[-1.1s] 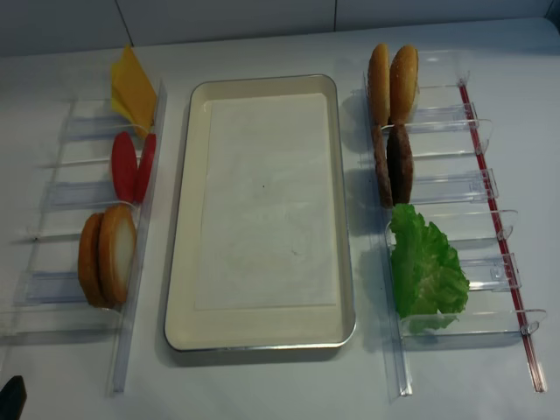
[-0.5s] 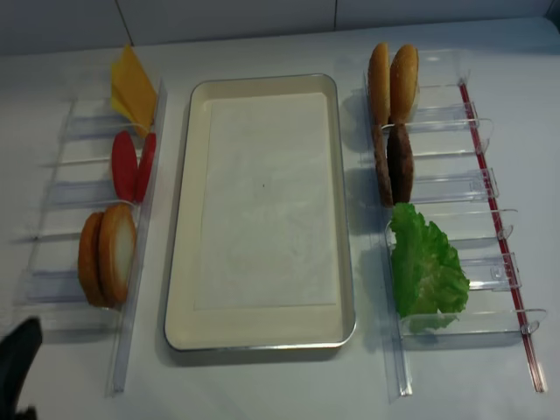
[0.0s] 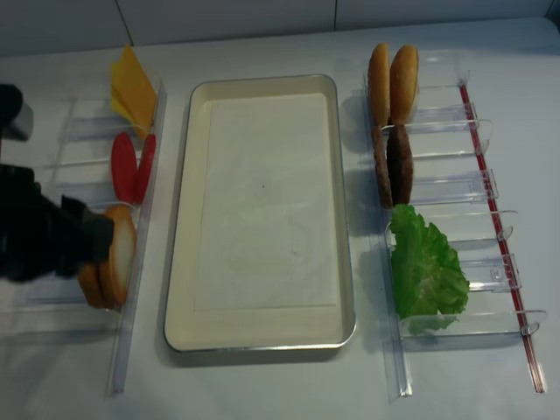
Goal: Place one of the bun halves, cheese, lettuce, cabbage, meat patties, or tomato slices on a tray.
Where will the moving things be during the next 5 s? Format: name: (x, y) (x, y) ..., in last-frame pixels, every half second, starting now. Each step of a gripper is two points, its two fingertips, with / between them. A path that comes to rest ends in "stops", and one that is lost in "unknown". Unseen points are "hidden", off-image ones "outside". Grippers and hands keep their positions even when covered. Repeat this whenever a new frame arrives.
bun half with pale cut face: (116, 254) (116, 254) (117, 253) (118, 253) (116, 253) (121, 220) (224, 199) (276, 217) (271, 228) (268, 231) (263, 242)
black robot gripper: (105, 257)/(67, 273) (120, 226)/(84, 239) (123, 235)/(90, 243) (125, 244)/(95, 248) (118, 245)/(98, 247) (121, 211)/(100, 216) (214, 188)/(197, 194) (267, 205)/(249, 209) (261, 219)/(244, 220) (257, 225)/(240, 227) (263, 232)/(231, 236)

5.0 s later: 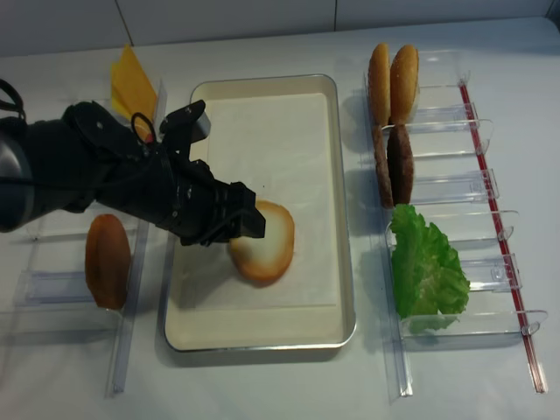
black robot gripper: (263, 232)/(231, 236) (249, 220)/(211, 218) (206, 197)/(168, 188) (139, 238)/(99, 245) (88, 307)/(49, 312) (52, 366)/(13, 353) (51, 386)/(4, 365) (59, 386)/(6, 363) (50, 381)/(4, 360) (37, 374)/(2, 356) (30, 370)/(0, 354)

